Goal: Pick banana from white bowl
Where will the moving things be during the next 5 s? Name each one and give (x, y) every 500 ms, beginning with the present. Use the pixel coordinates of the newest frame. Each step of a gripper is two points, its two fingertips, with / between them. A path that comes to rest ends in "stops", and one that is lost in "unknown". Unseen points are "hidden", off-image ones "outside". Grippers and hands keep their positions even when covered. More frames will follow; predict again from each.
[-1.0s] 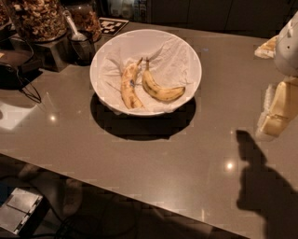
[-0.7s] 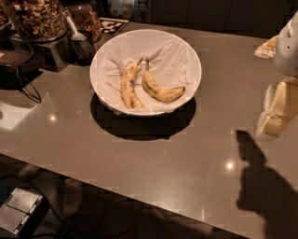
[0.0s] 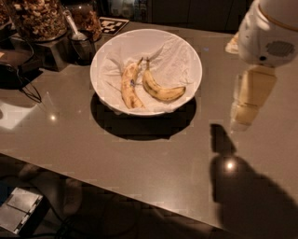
robot gripper: (238, 128)/(227, 49) (231, 123)/(212, 46) (211, 107)/(200, 36) (194, 92)/(193, 28) (188, 90)/(192, 31) (175, 88)/(183, 41) (172, 88)/(182, 47) (168, 89)/(179, 54) (158, 91)/(172, 62) (159, 90)/(172, 67) (156, 94)/(169, 73)

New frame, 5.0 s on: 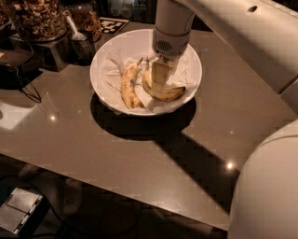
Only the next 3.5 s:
curved yellow banana: (159, 91) (159, 91) (160, 91) (159, 90) (159, 88) (159, 83) (160, 73) (161, 62)
robot gripper: (156, 94)/(169, 73) (155, 100)/(168, 79) (153, 105)/(167, 83) (158, 99)/(164, 87) (159, 97)/(164, 86) (162, 92)/(166, 81) (171, 83)/(172, 70) (180, 74)/(177, 60)

